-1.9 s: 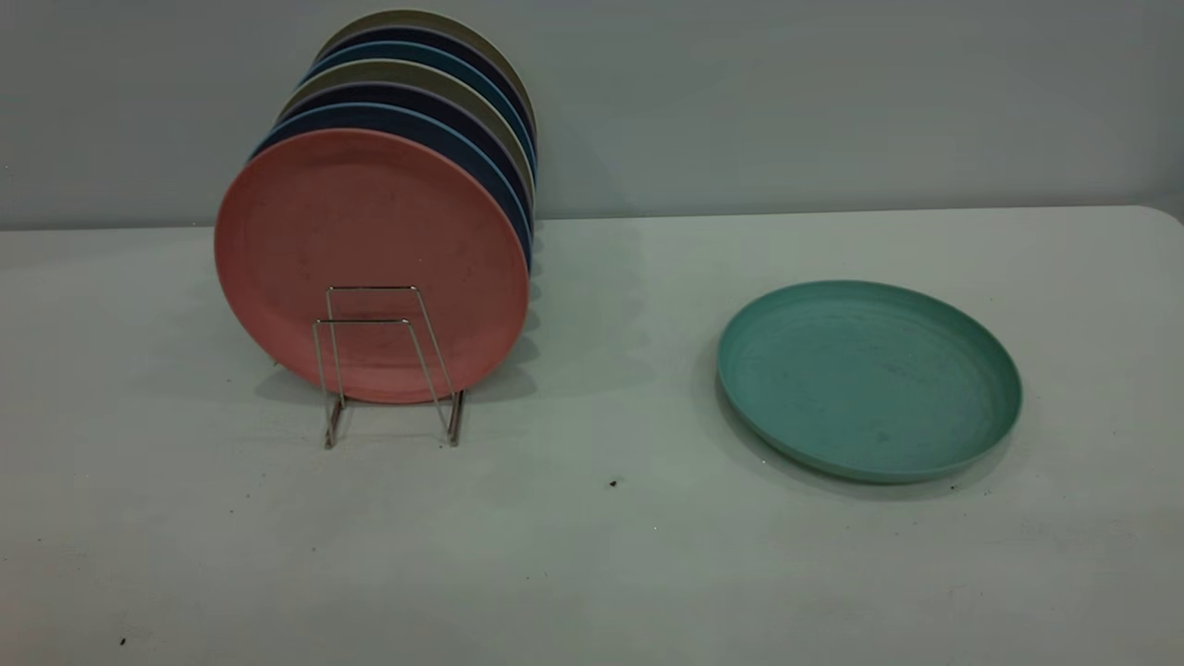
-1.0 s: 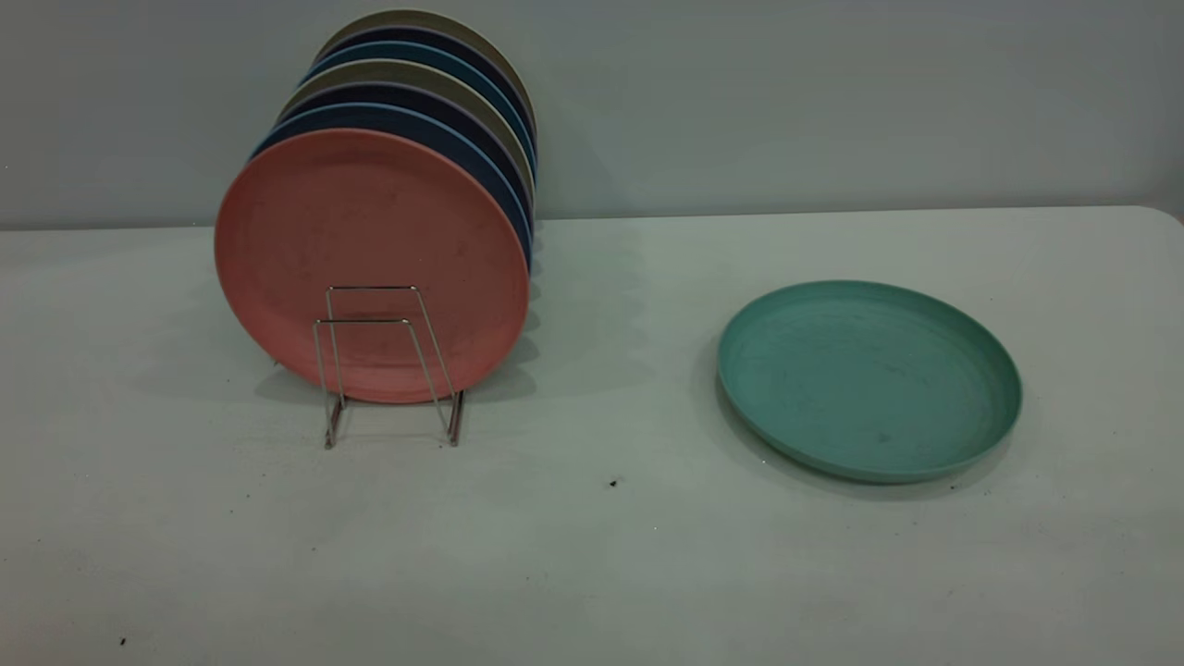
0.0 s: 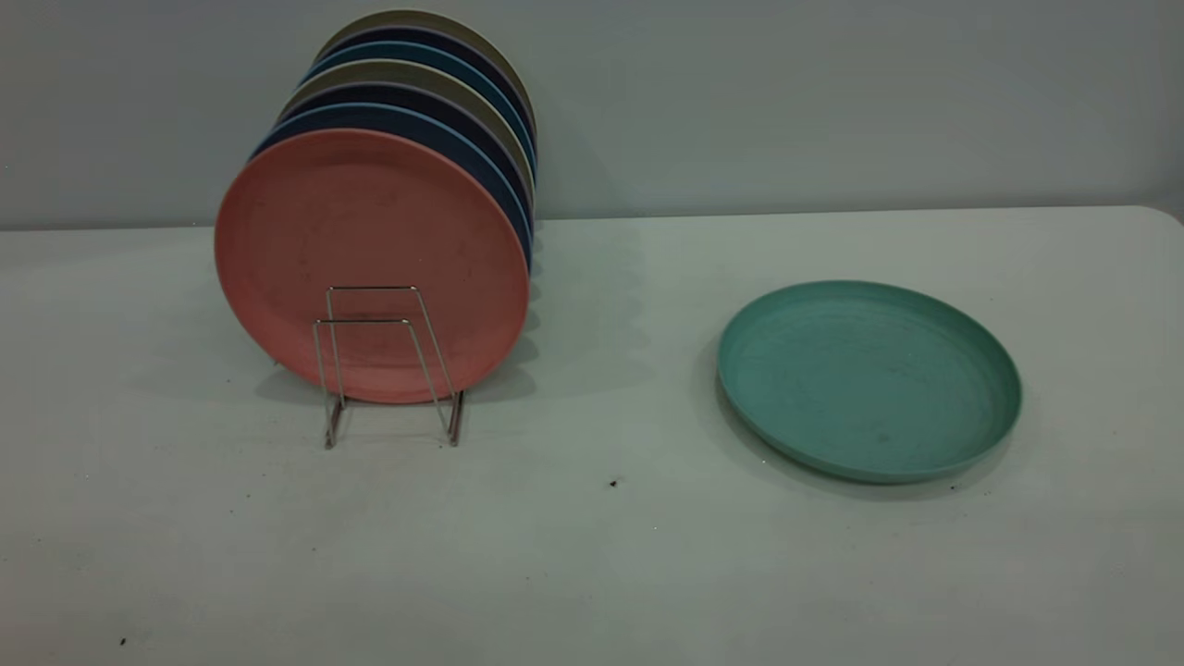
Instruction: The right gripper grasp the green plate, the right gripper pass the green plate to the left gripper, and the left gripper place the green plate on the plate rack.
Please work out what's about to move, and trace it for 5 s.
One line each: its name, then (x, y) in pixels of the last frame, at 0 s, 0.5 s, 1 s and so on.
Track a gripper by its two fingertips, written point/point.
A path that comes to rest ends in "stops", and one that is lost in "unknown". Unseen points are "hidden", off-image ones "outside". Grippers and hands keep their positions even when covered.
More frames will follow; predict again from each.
green plate: (870, 381) (870, 381) (870, 381) (870, 381) (870, 381) (863, 383) (856, 344) (695, 362) (491, 386) (380, 381) (241, 365)
robot's left gripper: outside outside outside outside outside outside outside/(53, 213) (234, 260)/(284, 210) (276, 341)/(324, 295) (292, 323)/(304, 313) (264, 255)/(273, 259)
robot's right gripper: outside outside (1013, 267)/(1075, 290) (990, 343)/(1038, 372) (987, 388)/(1031, 419) (966, 409)/(979, 419) (1019, 340)/(1021, 341) (823, 324)/(824, 325) (672, 350)/(673, 350) (561, 319)/(575, 326) (774, 275)/(813, 318)

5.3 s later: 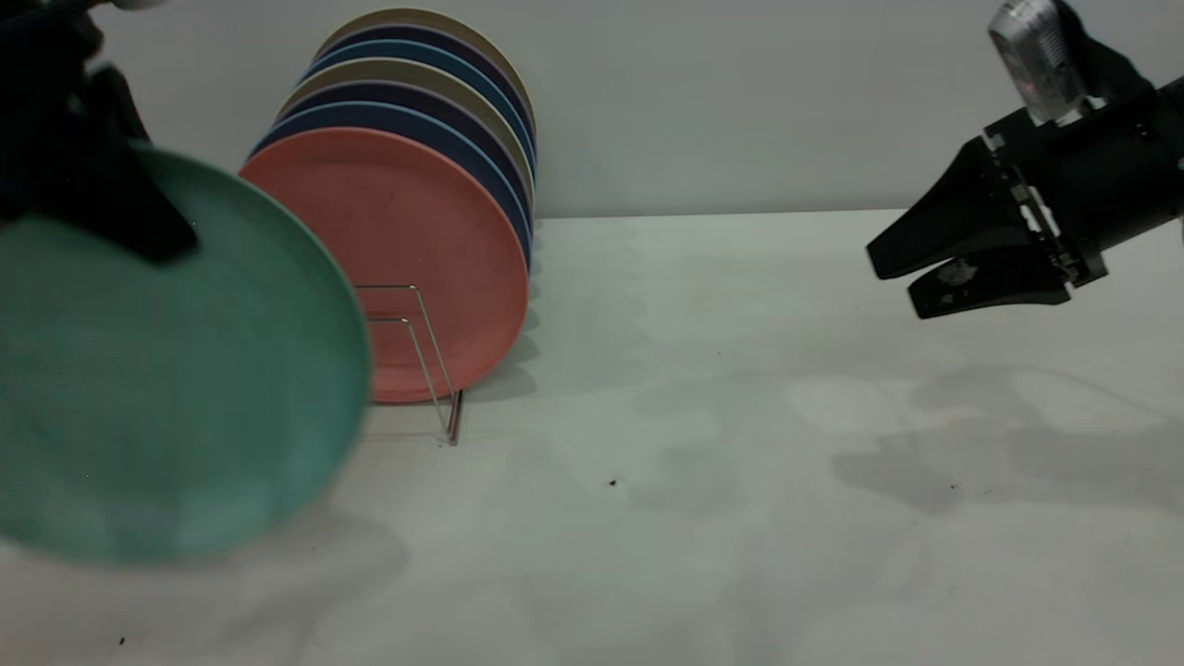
green plate: (142, 353) (205, 150) (259, 123) (292, 169) (323, 250) (355, 300) stops
robot's left gripper: (186, 238)/(184, 250) (271, 4)/(266, 20) (331, 17)/(327, 33) (346, 68)/(342, 83) (376, 162)/(372, 175) (393, 149)/(383, 200) outside/(362, 40) (202, 122)/(254, 134) outside outside outside
robot's right gripper: (874, 265)/(908, 303) (884, 268)/(919, 302) (887, 273)/(922, 307) (893, 285)/(928, 318) (893, 286)/(929, 318) (894, 288)/(929, 320) (889, 278)/(925, 311) (764, 280)/(802, 305) (988, 288)/(1057, 266) outside outside

